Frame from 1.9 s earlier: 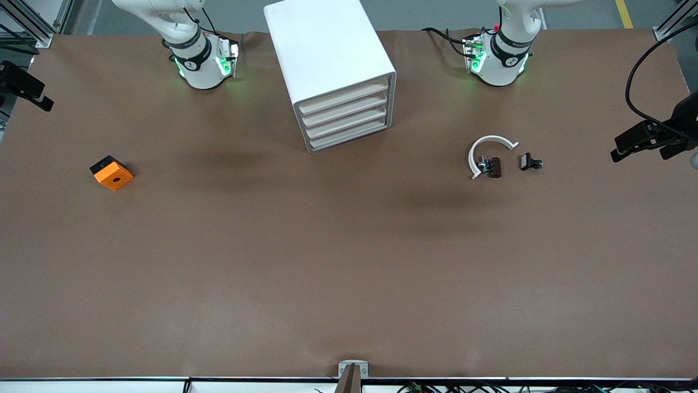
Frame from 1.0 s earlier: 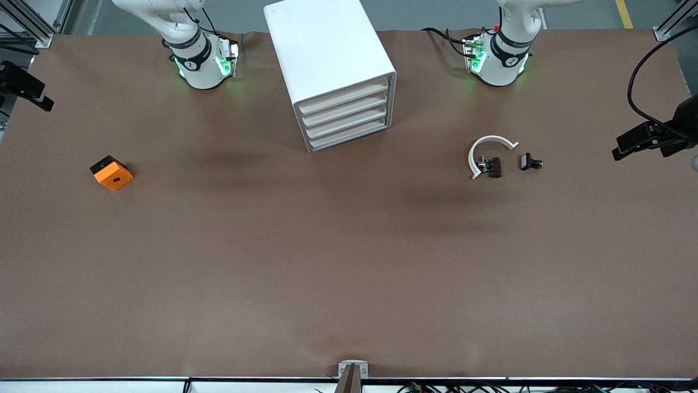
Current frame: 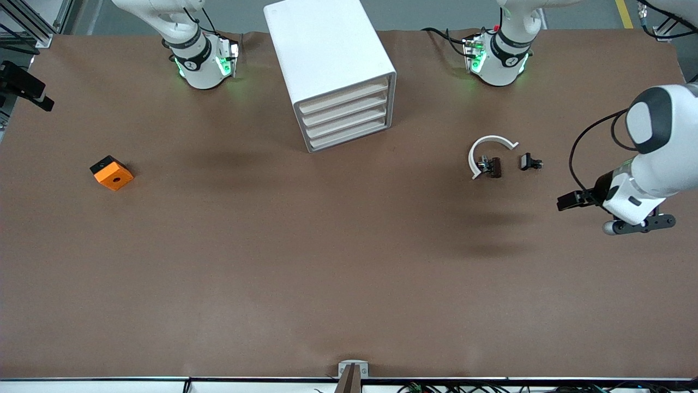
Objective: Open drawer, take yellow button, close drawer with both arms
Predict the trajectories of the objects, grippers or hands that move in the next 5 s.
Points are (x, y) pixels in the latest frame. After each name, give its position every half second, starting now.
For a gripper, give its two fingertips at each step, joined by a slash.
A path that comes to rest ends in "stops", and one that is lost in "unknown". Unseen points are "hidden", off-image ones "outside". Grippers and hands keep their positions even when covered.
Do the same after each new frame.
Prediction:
robot's left gripper: (559, 208)/(593, 203) (533, 216)/(564, 206) (491, 233)/(514, 212) (452, 217)/(469, 190) (435, 192)/(445, 163) (415, 165)/(421, 140) (396, 136)/(402, 115) (384, 121)/(387, 106) (380, 115)/(382, 102) (377, 99)/(377, 87) (375, 87)/(374, 75)

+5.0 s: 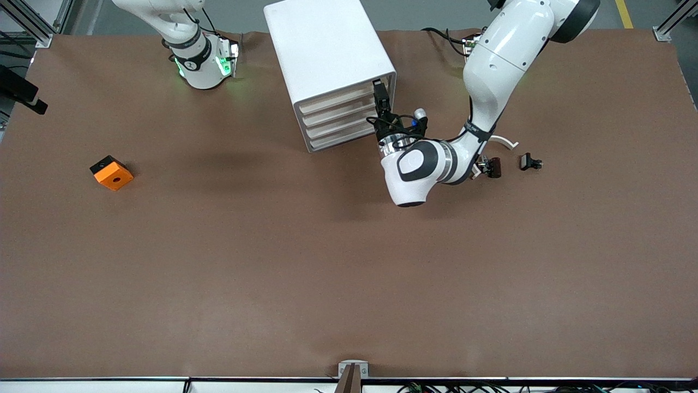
white drawer: (342, 90) (342, 90) (342, 90) (344, 93) (348, 103) (353, 115) (358, 124) (359, 127) stops
yellow button with black base: hidden hidden hidden hidden (360, 94) (370, 109) (379, 122) (380, 126) (379, 131) stops
robot's left gripper: (375, 86)/(374, 75) (372, 83)/(371, 74) (371, 81)/(370, 80) (372, 84)/(371, 82) (382, 107)/(382, 105) (391, 123)/(391, 121) (403, 137)/(403, 135) (404, 142)/(405, 140) (413, 159)/(414, 144) (423, 171)/(431, 146) (440, 184)/(460, 159)
robot's right gripper: outside/(43, 110) (18, 139)/(60, 143) (39, 157)/(77, 160) (37, 158)/(76, 161) (48, 155)/(85, 165) (121, 149)/(155, 166) (202, 120)/(232, 145) (285, 92)/(311, 117) (343, 83)/(368, 105) (354, 112)/(376, 134) (359, 122)/(381, 144)

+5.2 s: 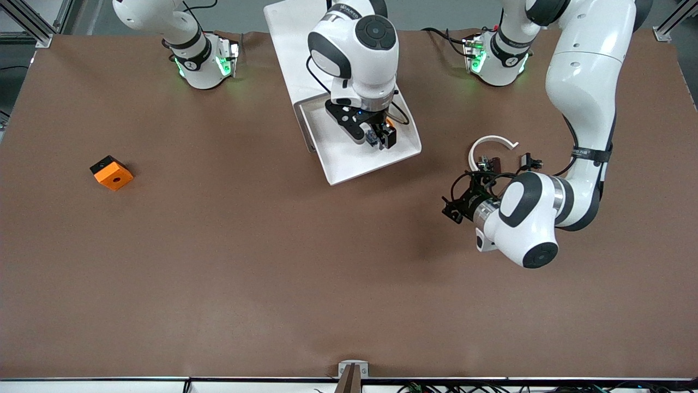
white drawer: (359, 130) (359, 130) (359, 130) (359, 130) (359, 130) (358, 129) (355, 124) (350, 115) (347, 106) (345, 98) (343, 93)
yellow button with black base: (378, 132) (378, 132) (378, 132) (305, 163) (231, 194) (161, 223) (127, 235) (113, 241) (116, 241) stops
robot's left gripper: (445, 197)/(466, 173) (452, 235)/(473, 213) (442, 246)/(466, 227) (441, 242)/(466, 224) (415, 221)/(443, 206) (387, 191)/(417, 179) (374, 170)/(404, 159) (364, 154)/(393, 142) (353, 140)/(381, 127) (343, 127)/(370, 113) (337, 120)/(364, 105)
robot's right gripper: (360, 125)/(382, 147) (365, 132)/(379, 147) (367, 138)/(376, 149) (334, 155)/(345, 166) (248, 192)/(262, 200) (147, 233)/(160, 238) (108, 248)/(120, 251) (102, 250)/(114, 252) (105, 250)/(117, 251) (109, 252)/(121, 253) (103, 251)/(125, 254)

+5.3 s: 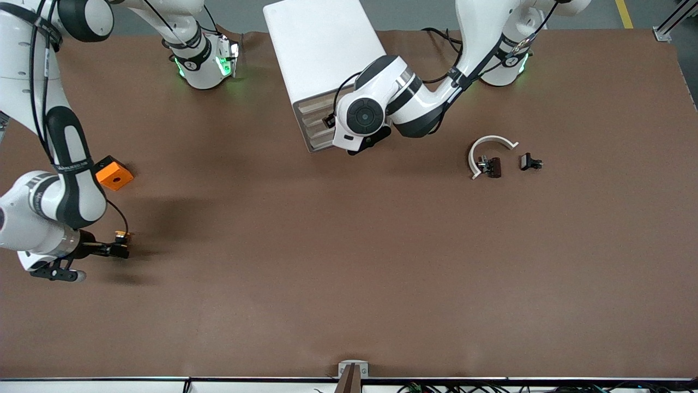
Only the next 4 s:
robot's left gripper: (333, 116)/(359, 100) (333, 117)/(359, 101) (361, 163)/(386, 142) (444, 188)/(472, 167) (545, 161)/(580, 149) (593, 125)/(633, 121) (601, 127)/(644, 124) (615, 139)/(660, 136) (615, 140)/(661, 137)
robot's right gripper: (96, 251)/(123, 255) (60, 235)/(92, 237) (42, 210)/(79, 211) (15, 191)/(59, 191) outside/(45, 166) outside/(41, 129) (20, 134)/(65, 130) (17, 121)/(64, 118) (3, 119)/(49, 119)

